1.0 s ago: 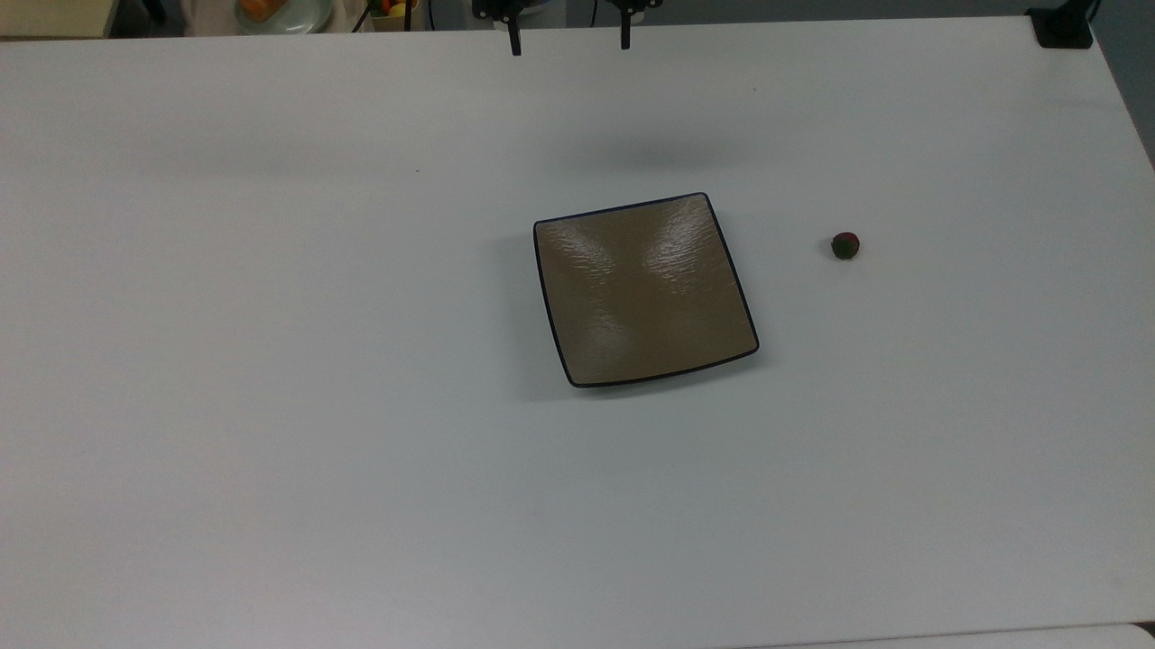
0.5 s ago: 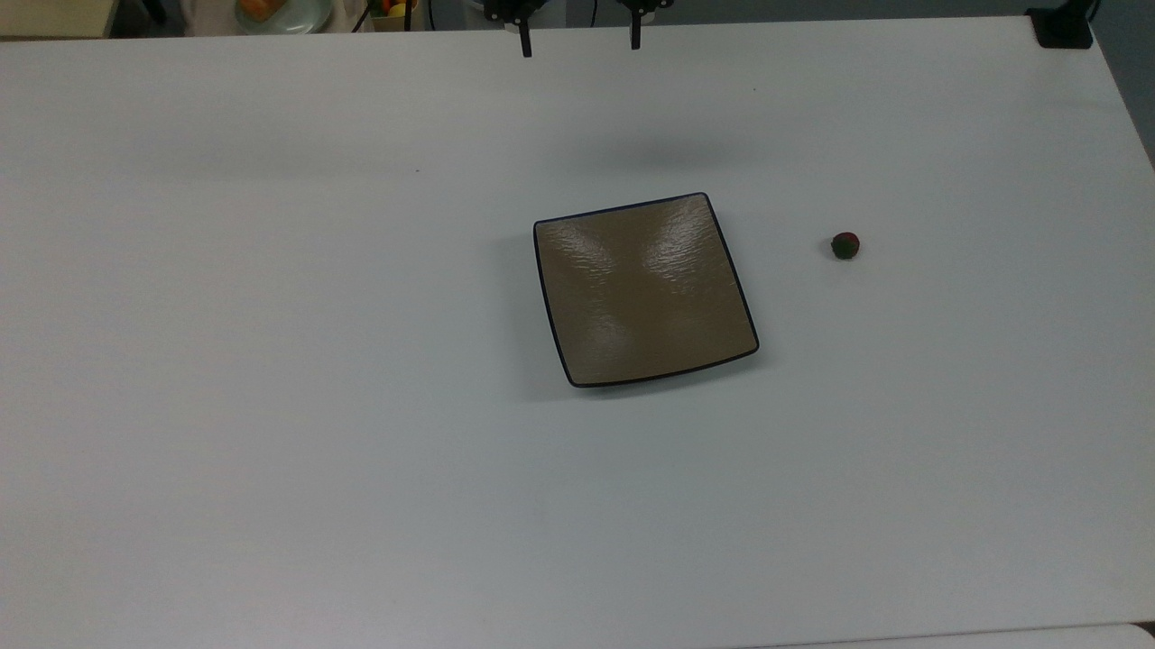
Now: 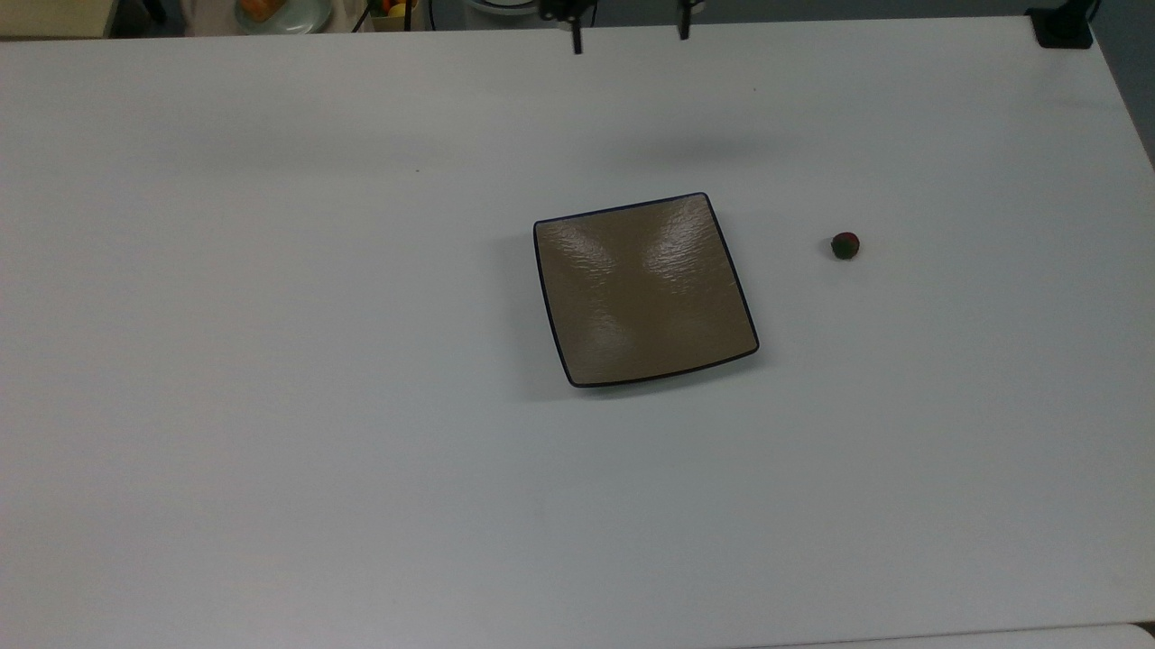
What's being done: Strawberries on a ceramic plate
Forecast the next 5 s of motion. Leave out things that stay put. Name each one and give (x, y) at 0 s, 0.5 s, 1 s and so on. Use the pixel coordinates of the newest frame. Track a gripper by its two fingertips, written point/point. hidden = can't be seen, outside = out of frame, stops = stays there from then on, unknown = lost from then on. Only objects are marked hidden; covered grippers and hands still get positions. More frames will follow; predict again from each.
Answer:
red and green strawberry: (845, 245) (845, 245) (845, 245) (845, 245) (845, 245) (845, 245) (845, 246) (846, 247) (810, 226) (729, 211) (666, 236)
gripper: (582, 52)/(677, 41) (695, 50)/(781, 25) (760, 86)/(836, 56) (795, 173)/(862, 142) (810, 221)/(873, 192) (818, 247)/(868, 221) (830, 251)/(854, 239) (833, 252)/(856, 241) (797, 232)/(824, 223) (711, 208)/(741, 202) (634, 231)/(663, 225)

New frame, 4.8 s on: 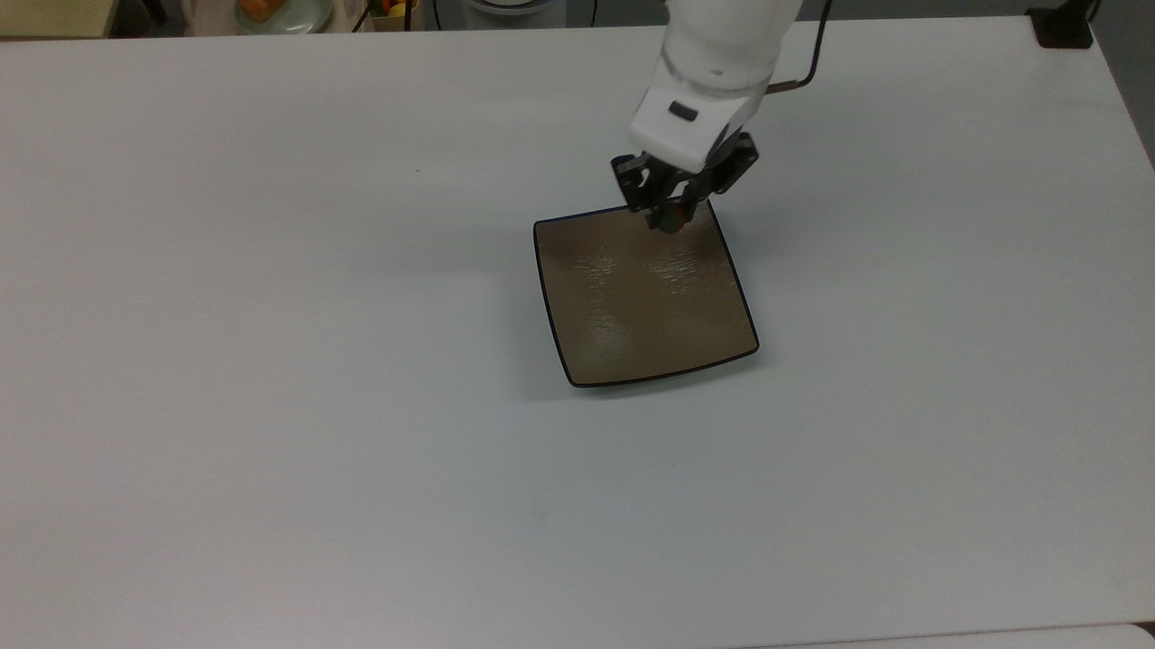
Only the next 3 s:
red and green strawberry: (671, 216) (658, 265) (645, 295) stops
gripper: (655, 219)/(684, 213) (631, 269)/(659, 262) (634, 294)/(661, 288) (612, 299)/(684, 282) (576, 217)/(657, 203) (477, 42)/(573, 37) (394, 21)/(489, 24)

